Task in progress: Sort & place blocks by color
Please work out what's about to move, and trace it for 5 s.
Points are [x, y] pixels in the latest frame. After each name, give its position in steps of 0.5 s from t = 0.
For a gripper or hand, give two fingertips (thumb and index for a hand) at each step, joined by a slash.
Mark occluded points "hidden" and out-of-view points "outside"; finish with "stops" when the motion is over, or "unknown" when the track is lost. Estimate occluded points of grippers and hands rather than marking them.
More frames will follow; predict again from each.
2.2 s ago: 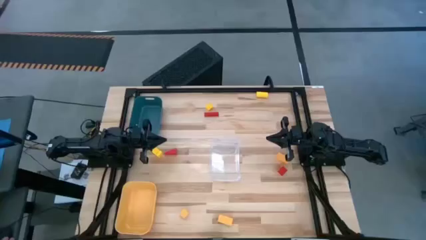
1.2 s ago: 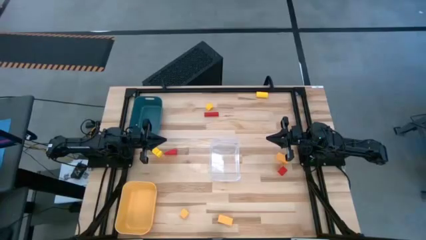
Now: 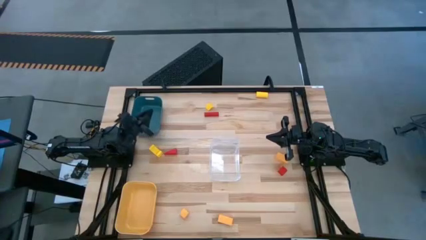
yellow cylinder block: [262, 95] [262, 95] [262, 95] hidden hidden [262, 95] [262, 95] [262, 95] [262, 95] hidden [250, 93]
robot's left gripper: [153, 110]/[153, 110] [154, 111]/[154, 111] [161, 109]/[161, 109] [169, 105]/[171, 108] [169, 104]/[171, 108] [168, 95]/[170, 97] [171, 93]/[174, 95] [175, 95]/[177, 96] [175, 95]/[178, 97] [176, 98]/[178, 99] [177, 100]/[180, 103]
robot's right gripper: [266, 138]/[266, 136] [269, 121]/[269, 120] [272, 104]/[272, 104] [255, 84]/[256, 83] [241, 85]/[243, 84] [245, 79]/[250, 76] [257, 87]/[261, 82] [260, 96]/[264, 90] [260, 96]/[264, 90] [259, 104]/[263, 99] [251, 104]/[254, 101]

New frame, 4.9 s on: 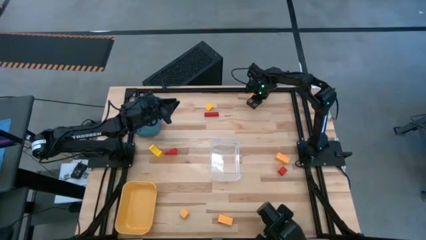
yellow cylinder block: hidden [234, 101] [205, 124] [176, 153] [161, 172] [150, 188] [148, 191] [148, 190] [149, 194] [149, 202] [149, 204]
robot's left gripper: [177, 99]/[180, 101] [169, 98]/[171, 102] [166, 104]/[167, 108] [163, 106]/[164, 110] [158, 121]/[160, 125] [163, 128]/[165, 133] [168, 134]/[170, 138] [167, 130]/[169, 134] stops
robot's right gripper: [254, 104]/[257, 101] [232, 105]/[235, 102] [201, 136]/[204, 132] [175, 163]/[177, 159] [156, 187]/[157, 182] [152, 196]/[152, 190] [150, 195]/[148, 187] [149, 194]/[148, 187] [149, 194]/[147, 185] [149, 194]/[147, 184] [149, 185]/[149, 175]

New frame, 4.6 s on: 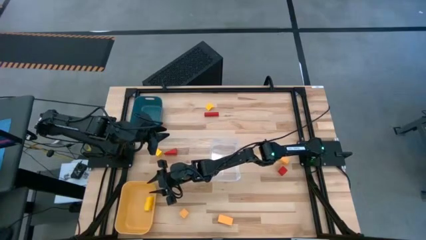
robot's left gripper: [167, 129]/[169, 134] [166, 128]/[169, 132] [166, 126]/[169, 130] [167, 129]/[170, 133] [176, 137]/[179, 141] [181, 137]/[183, 141] [180, 122]/[182, 128] [183, 101]/[186, 106] [177, 93]/[181, 96] [174, 90]/[179, 93] [175, 89]/[179, 92]
robot's right gripper: [149, 193]/[147, 183] [150, 180]/[151, 171] [167, 165]/[167, 163] [182, 158]/[182, 157] [192, 145]/[192, 145] [196, 105]/[196, 105] [207, 103]/[207, 103] [210, 104]/[211, 100] [203, 99]/[203, 94] [205, 99]/[209, 94] [206, 110]/[214, 105]

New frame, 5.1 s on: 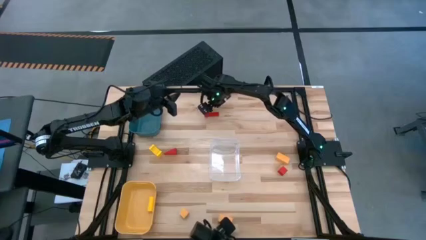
human hand: outside outside [219, 232]/[214, 218] [220, 229]/[215, 213] [230, 236]/[232, 223] outside outside [241, 235]/[239, 224] [232, 231]/[231, 216] outside outside
robot's left gripper: [176, 90]/[180, 92] [177, 92]/[181, 95] [176, 97]/[180, 101] [176, 98]/[180, 101] [175, 101]/[178, 105] [176, 102]/[179, 106] [176, 100]/[179, 104] [180, 100]/[183, 103] [178, 99]/[182, 102] [179, 103]/[183, 106] [180, 105]/[183, 108]
robot's right gripper: [207, 112]/[214, 107] [209, 108]/[210, 99] [209, 106]/[206, 101] [208, 106]/[204, 97] [214, 105]/[213, 95] [242, 120]/[241, 111] [243, 123]/[237, 113] [224, 106]/[219, 96] [201, 93]/[207, 84] [205, 110]/[214, 104] [209, 113]/[211, 106]

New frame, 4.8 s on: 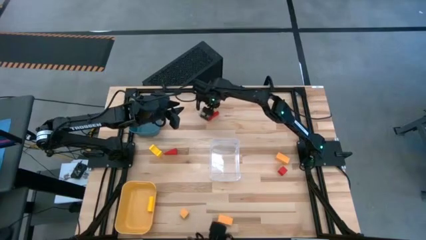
robot's left gripper: [180, 104]/[184, 107] [178, 106]/[182, 110] [178, 105]/[181, 108] [177, 104]/[181, 107] [178, 105]/[181, 108] [179, 109]/[182, 112] [181, 113]/[184, 117] [179, 115]/[182, 120] [178, 117]/[180, 122] stops
robot's right gripper: [209, 113]/[213, 105] [211, 108]/[211, 107] [209, 106]/[209, 106] [205, 103]/[205, 103] [197, 107]/[198, 107] [200, 105]/[201, 105] [203, 113]/[203, 113] [204, 111]/[204, 111] [203, 105]/[203, 106] stops

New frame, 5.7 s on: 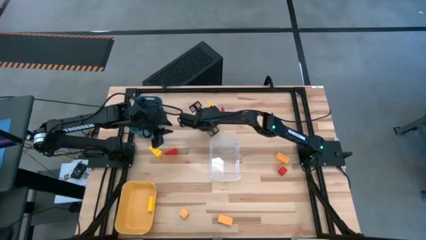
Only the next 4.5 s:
robot's left gripper: [172, 125]/[173, 131] [171, 125]/[171, 131] [170, 123]/[171, 129] [171, 122]/[172, 128] [171, 121]/[172, 127] [172, 120]/[173, 126] [172, 120]/[173, 125] [174, 117]/[175, 122] [193, 103]/[195, 107] [207, 99]/[211, 101]
robot's right gripper: [206, 114]/[206, 114] [204, 105]/[204, 105] [207, 106]/[207, 106] [210, 109]/[210, 109] [210, 107]/[210, 107] [210, 106]/[210, 106] [210, 106]/[211, 106] [211, 108]/[211, 108] [219, 96]/[219, 96] [226, 103]/[226, 103]

